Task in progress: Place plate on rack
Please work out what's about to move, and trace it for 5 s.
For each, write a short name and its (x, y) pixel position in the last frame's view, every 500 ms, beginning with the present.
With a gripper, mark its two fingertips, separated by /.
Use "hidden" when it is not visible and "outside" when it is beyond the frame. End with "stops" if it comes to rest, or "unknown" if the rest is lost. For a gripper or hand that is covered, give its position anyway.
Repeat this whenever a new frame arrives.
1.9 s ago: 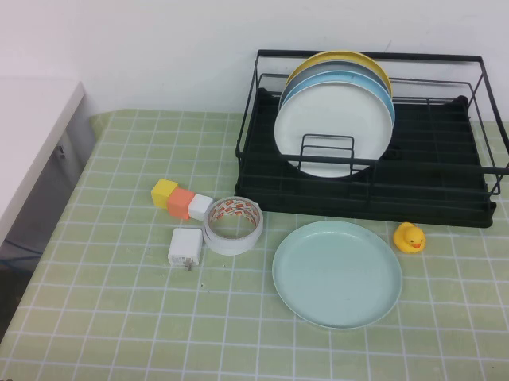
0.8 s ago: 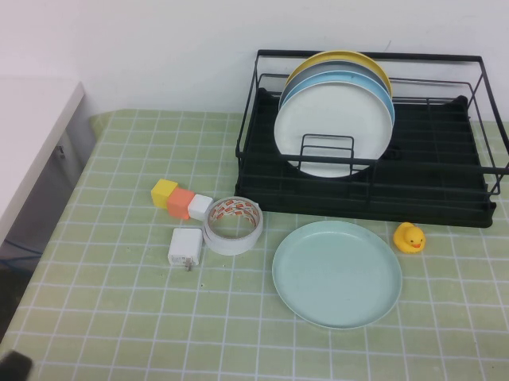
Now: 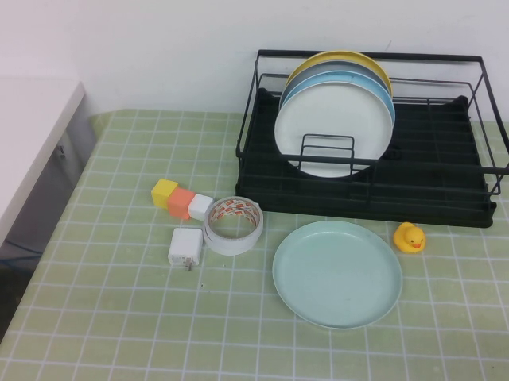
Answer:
pale green plate: (337, 275) (337, 275) (337, 275) (337, 275) (337, 275) (338, 275) (383, 223) (402, 201) (376, 206) (368, 183) (371, 148)
robot's left gripper: outside (138, 198)/(138, 198) (255, 254)/(258, 255) (275, 259)/(303, 267) (267, 263)/(293, 270) (289, 266)/(290, 266) (327, 220)/(328, 219) (316, 179)/(317, 179) (274, 176)/(275, 176) (269, 165)/(272, 166) (214, 169)/(247, 182)
robot's right gripper: outside outside outside outside outside outside outside outside (460, 151)/(471, 140) (394, 196)/(398, 187) (402, 141)/(406, 131)

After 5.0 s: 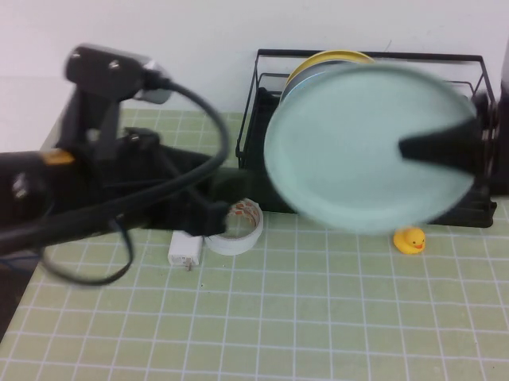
pale green plate: (371, 148) (362, 129) (352, 110) (341, 103) (324, 141) stops
robot's left gripper: (214, 169)/(247, 182) (103, 279)/(103, 279) outside outside outside outside (34, 358)/(34, 358) (33, 354)/(34, 354) stops
robot's right gripper: (402, 141)/(406, 131) (398, 9)/outside (369, 64)/(372, 57) (362, 90)/(364, 83) (343, 96)/(349, 81) (391, 40)/(392, 39) outside outside outside outside outside

